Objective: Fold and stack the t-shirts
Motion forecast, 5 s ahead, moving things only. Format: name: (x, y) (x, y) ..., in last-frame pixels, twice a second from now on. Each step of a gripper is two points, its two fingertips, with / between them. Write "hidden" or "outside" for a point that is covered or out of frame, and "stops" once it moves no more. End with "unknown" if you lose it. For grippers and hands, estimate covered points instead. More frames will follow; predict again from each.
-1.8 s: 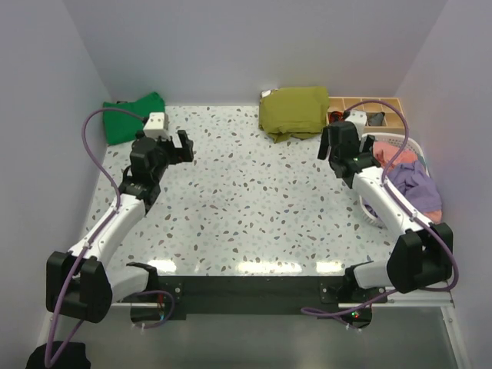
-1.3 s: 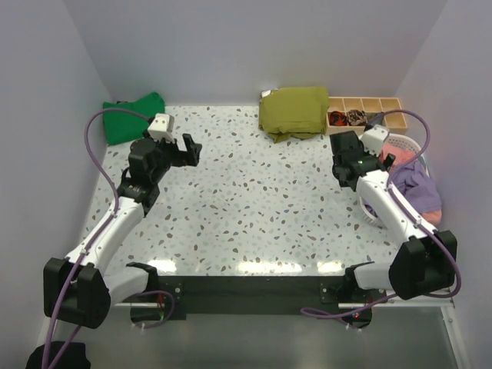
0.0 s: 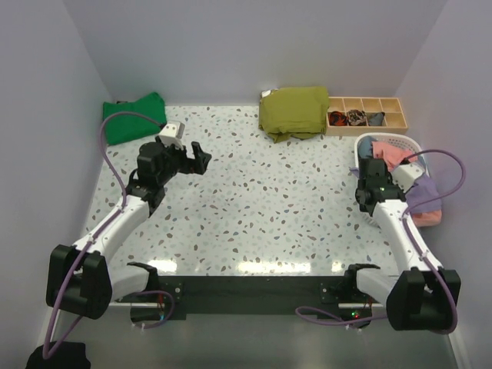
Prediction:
purple t-shirt: (406, 190) (347, 188) (289, 187) (234, 209) (223, 216) stops
robot's left gripper: (187, 150)/(210, 155) (190, 152)/(213, 157) (188, 151)/(211, 155) (171, 149)/(196, 150) (165, 169)/(191, 167) (178, 198)/(201, 195) (185, 206)/(198, 204) (192, 203)/(192, 203) (184, 172)/(194, 170) (186, 186)/(200, 185) (198, 193)/(198, 193)
robot's right gripper: (393, 202)/(393, 202) (364, 168)/(364, 168) (281, 144)/(281, 144) (266, 167)/(266, 167) (288, 182)/(314, 180) (287, 185)/(313, 184) (286, 188)/(312, 186) (291, 188)/(317, 187) stops

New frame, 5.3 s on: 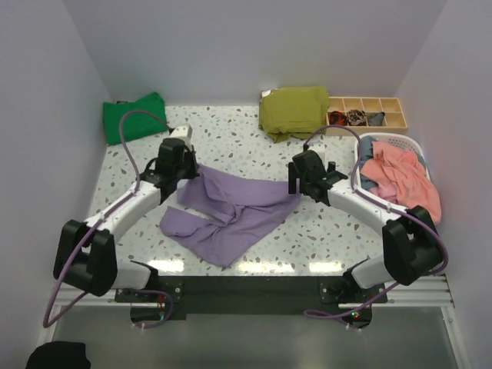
purple t-shirt: (227, 212) (214, 203) (208, 197) (207, 196) (209, 196) (209, 195) (210, 191) (225, 182) (244, 176) (249, 177) (253, 201)
robot's left gripper: (197, 166)/(197, 166) (173, 126)/(173, 126) (188, 122)/(188, 122) (210, 116)/(210, 116) (194, 121)/(194, 121) (190, 122)/(190, 122) (187, 123)/(187, 123) (182, 123)/(182, 123) (165, 125)/(165, 125) (149, 119)/(149, 119) (153, 140)/(153, 140)
robot's right gripper: (296, 186)/(323, 186) (294, 188)/(319, 188) (247, 217)/(268, 209) (209, 239)/(227, 221) (189, 237)/(203, 217) (170, 242)/(177, 221) (187, 236)/(187, 236) (262, 173)/(262, 173) (323, 172)/(323, 171) (357, 163)/(357, 163) (343, 146)/(343, 146)

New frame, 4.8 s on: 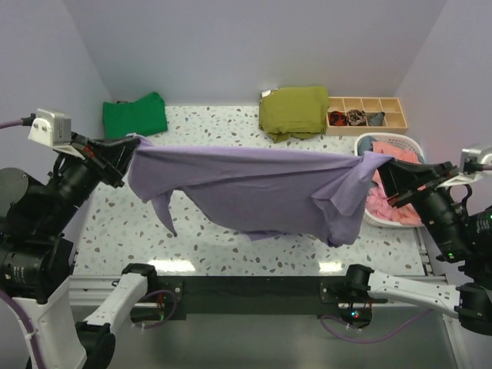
purple t-shirt: (254, 191) (251, 219) (246, 216) stops
robot's left gripper: (138, 134)/(138, 134) (175, 184)/(175, 184) (176, 163)/(178, 163) (170, 156)/(192, 149) (188, 187)/(209, 184) (180, 198)/(203, 196) (186, 196)/(190, 196) (188, 194)/(188, 194) (180, 195)/(195, 195) (186, 198)/(198, 199) (192, 195)/(192, 195)
robot's right gripper: (373, 152)/(373, 152) (303, 154)/(303, 154) (294, 149)/(305, 148) (290, 144)/(311, 144) (279, 163)/(298, 163) (280, 166)/(298, 166) (277, 168)/(293, 169) (272, 166)/(272, 166) (274, 160)/(281, 159) (274, 160)/(281, 159) (271, 170)/(280, 169)

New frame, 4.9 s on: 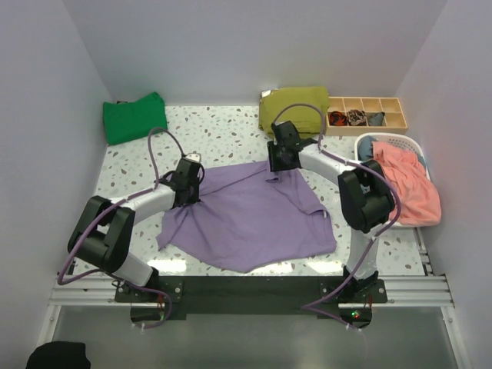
purple t-shirt: (246, 215) (248, 212) (248, 210) (248, 210) (248, 210) (248, 210) (248, 210) (248, 210) (248, 200) (248, 186) (252, 191)
robot's left gripper: (192, 196)/(192, 196) (191, 183)/(191, 183) (188, 180)/(190, 180) (192, 185)/(194, 185) (192, 177)/(193, 177) (189, 177)/(196, 178) (193, 180)/(194, 180) (193, 180)/(194, 180) (192, 165)/(192, 165) (165, 132)/(165, 132) (106, 153)/(106, 153)
robot's right gripper: (272, 169)/(280, 168) (277, 166)/(277, 166) (290, 150)/(290, 150) (290, 154)/(290, 154) (291, 155)/(291, 155) (290, 156)/(291, 156) (290, 157)/(290, 156) (290, 157)/(290, 156) (292, 156)/(293, 156) (337, 132)/(337, 132) (411, 153)/(412, 153)

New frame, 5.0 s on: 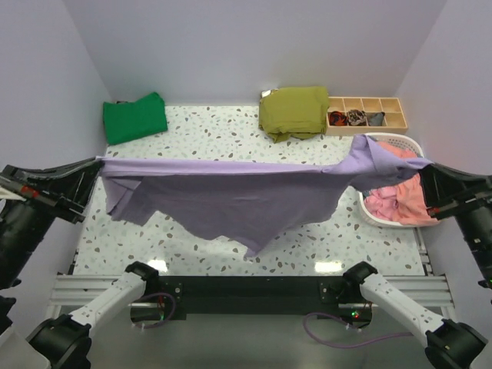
purple t-shirt: (252, 192) (252, 208) (253, 224) (254, 221) (253, 206) (251, 201) (251, 199) (251, 200) (253, 204) (254, 208) (253, 208)
robot's left gripper: (101, 155)/(101, 155) (132, 163)/(132, 163) (184, 181)/(184, 181) (186, 159)/(186, 159) (175, 141)/(198, 140) (182, 159)/(206, 158) (179, 186)/(202, 183) (180, 189)/(202, 184) (162, 214)/(184, 203) (176, 194)/(198, 186) (185, 187)/(205, 180)
robot's right gripper: (419, 154)/(420, 154) (394, 142)/(395, 142) (307, 160)/(308, 160) (311, 142)/(312, 142) (312, 135)/(320, 135) (289, 138)/(298, 138) (274, 178)/(282, 178) (277, 187)/(285, 187) (288, 197)/(296, 198) (286, 186)/(295, 186) (282, 183)/(291, 183)

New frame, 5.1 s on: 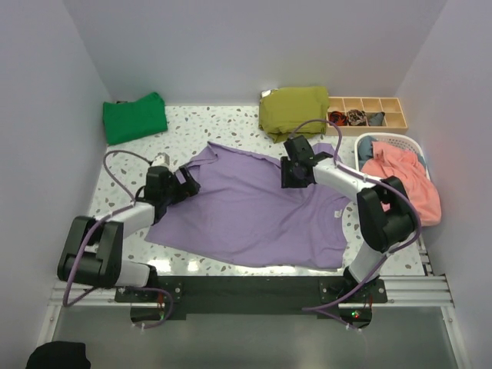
purple t-shirt: (253, 208) (251, 208) (251, 208) (251, 208) (251, 208) (251, 208) (251, 208) (251, 208) (247, 205) (239, 198) (238, 201)
robot's left gripper: (178, 194)/(199, 185) (159, 210)/(179, 197) (199, 169)/(218, 164) (207, 143)/(229, 142) (202, 151)/(218, 151) (207, 152)/(208, 152) (204, 152)/(204, 152) (201, 151)/(201, 151) (184, 142)/(184, 142) (167, 127)/(167, 127) (170, 149)/(170, 149)
robot's right gripper: (283, 186)/(292, 186) (283, 188)/(292, 188) (284, 188)/(292, 187) (301, 177)/(311, 178) (315, 163)/(323, 166) (313, 161)/(321, 165) (313, 160)/(319, 164) (314, 157)/(315, 157) (319, 143)/(319, 143) (314, 140)/(314, 140) (299, 157)/(299, 157)

